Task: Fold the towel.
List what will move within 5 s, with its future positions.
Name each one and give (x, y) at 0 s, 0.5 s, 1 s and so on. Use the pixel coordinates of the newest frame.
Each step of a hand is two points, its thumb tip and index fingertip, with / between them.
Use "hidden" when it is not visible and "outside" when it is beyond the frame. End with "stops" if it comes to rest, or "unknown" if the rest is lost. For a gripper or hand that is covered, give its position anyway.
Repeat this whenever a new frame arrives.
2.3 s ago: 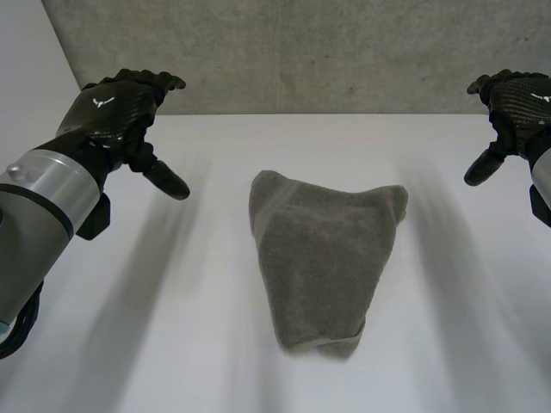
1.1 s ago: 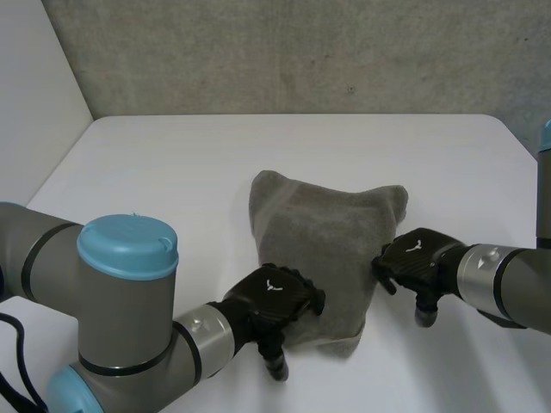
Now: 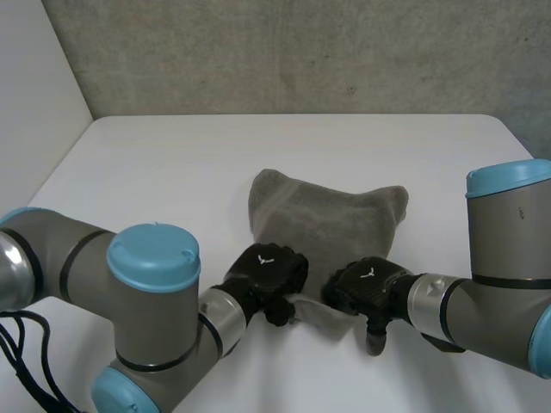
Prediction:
grey towel: (324, 246) (325, 233) (340, 142) (339, 207) (337, 259) (337, 259) (339, 261) (325, 225) (303, 187) (282, 71) (269, 146)
left hand: (291, 313)/(298, 291) (277, 266)/(281, 244) (216, 53)/(222, 22) (226, 166)/(236, 98) (240, 264)/(251, 171) (271, 296)/(272, 224) (271, 283)/(272, 255) (238, 194)/(238, 169) (202, 137)/(207, 113) outside (153, 110)/(158, 89)
right hand: (375, 351)/(337, 305) (343, 286)/(326, 262) (379, 62)/(351, 30) (390, 157)/(366, 112) (400, 252)/(378, 199) (405, 330)/(383, 282) (380, 327)/(366, 282) (405, 200)/(390, 178) (405, 122)/(394, 99) outside (368, 142)/(353, 123)

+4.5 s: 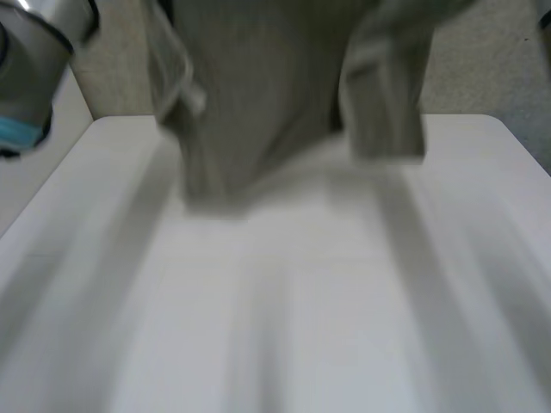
grey towel: (282, 71) (269, 146) (284, 212) (287, 214) (291, 218) (295, 225) (292, 228) (290, 227) (287, 224) (284, 220) (286, 232)
left hand: outside (153, 110)/(158, 89) (161, 247)/(169, 231) (161, 245)/(169, 227) (157, 240)/(164, 222) (141, 225)/(144, 209) (103, 196)/(102, 180) (102, 199)/(101, 184) (112, 206)/(111, 191) (121, 213)/(121, 198) (115, 224)/(118, 207)
right hand: outside (368, 142)/(353, 123) (368, 265)/(355, 256) (381, 257)/(370, 247) (391, 258)/(381, 244) (393, 277)/(381, 251) (389, 308)/(364, 265) (397, 323)/(370, 284) (402, 296)/(383, 270) (407, 268)/(395, 256) (421, 309)/(392, 274)

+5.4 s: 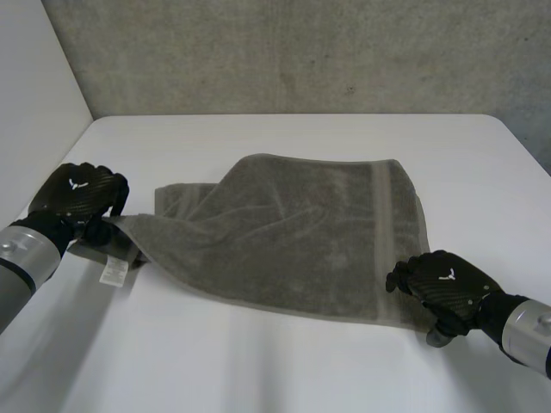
grey towel: (287, 241) (287, 241) (287, 240) (289, 238) (301, 251) (306, 231) (307, 224) (304, 225) (302, 226) (301, 226) (356, 232)
left hand: (110, 232)/(114, 215) (112, 237)/(117, 219) (114, 238)/(118, 220) (118, 246)/(121, 230) (127, 259)/(131, 241) (158, 202)/(165, 185) (161, 188)/(172, 160) (146, 203)/(162, 156) (131, 217)/(152, 151) (142, 218)/(167, 149) (143, 224)/(168, 150)
right hand: (432, 341)/(390, 288) (425, 324)/(406, 299) (424, 307)/(413, 295) (453, 277)/(443, 265) (501, 257)/(489, 245) (452, 199)/(445, 189) (438, 196)/(427, 175) (446, 229)/(427, 191) (455, 261)/(427, 206) (453, 259)/(435, 224) (527, 225)/(516, 197)

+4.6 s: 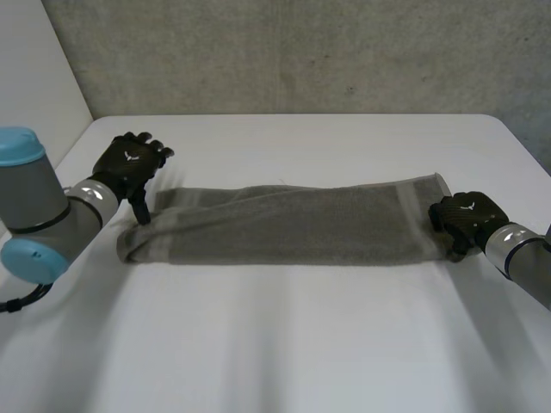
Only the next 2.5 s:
grey towel: (301, 226) (370, 234) (317, 232) (307, 235) (307, 233) (303, 231)
left hand: (145, 221)/(170, 153) (143, 225)/(167, 150) (149, 219)/(171, 140) (187, 224)/(215, 142) (227, 246)/(262, 163) (200, 214)/(226, 126)
right hand: (452, 256)/(437, 229) (546, 217)/(536, 189) (262, 209)/(246, 185) (342, 244)/(292, 182) (396, 253)/(382, 235) (271, 196)/(251, 170)

